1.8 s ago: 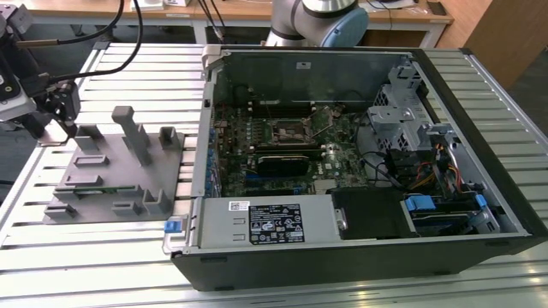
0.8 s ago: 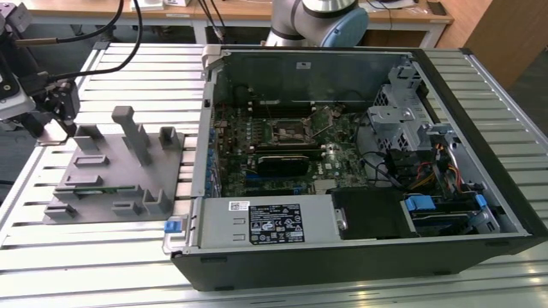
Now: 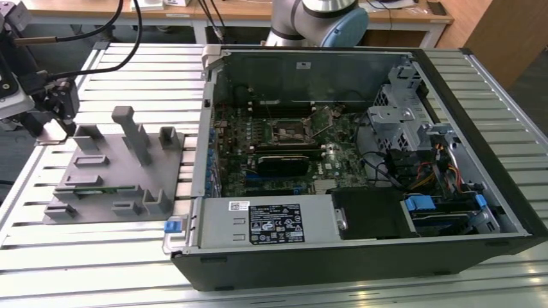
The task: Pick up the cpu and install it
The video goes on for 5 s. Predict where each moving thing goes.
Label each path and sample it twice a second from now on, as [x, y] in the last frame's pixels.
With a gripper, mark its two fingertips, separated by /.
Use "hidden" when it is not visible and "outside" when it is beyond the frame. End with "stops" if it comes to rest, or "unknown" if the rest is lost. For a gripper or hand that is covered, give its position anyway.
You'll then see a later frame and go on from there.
silver square CPU chip: [51, 132] [50, 130] [48, 129] [47, 127] [45, 126] stops
gripper: [73, 134]/[44, 135] [73, 134]/[44, 135] [72, 133]/[43, 134] [69, 129]/[40, 130] [68, 128]/[39, 128] stops

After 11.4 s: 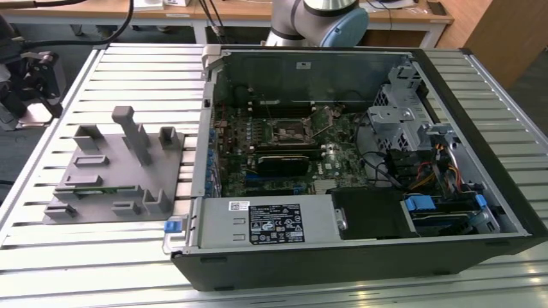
silver square CPU chip: [35, 115] [35, 114] [34, 113] [33, 113] [33, 112] [34, 112] [36, 112] [40, 110] [36, 105] [33, 101] [30, 98]
gripper: [60, 117]/[29, 117] [59, 116]/[28, 117] [59, 116]/[28, 116] [59, 115]/[27, 116] [58, 115]/[27, 115] [58, 114]/[27, 115] [60, 114]/[28, 114] [65, 113]/[34, 114] [62, 108]/[30, 108] [59, 103]/[26, 104] [57, 100]/[24, 101]

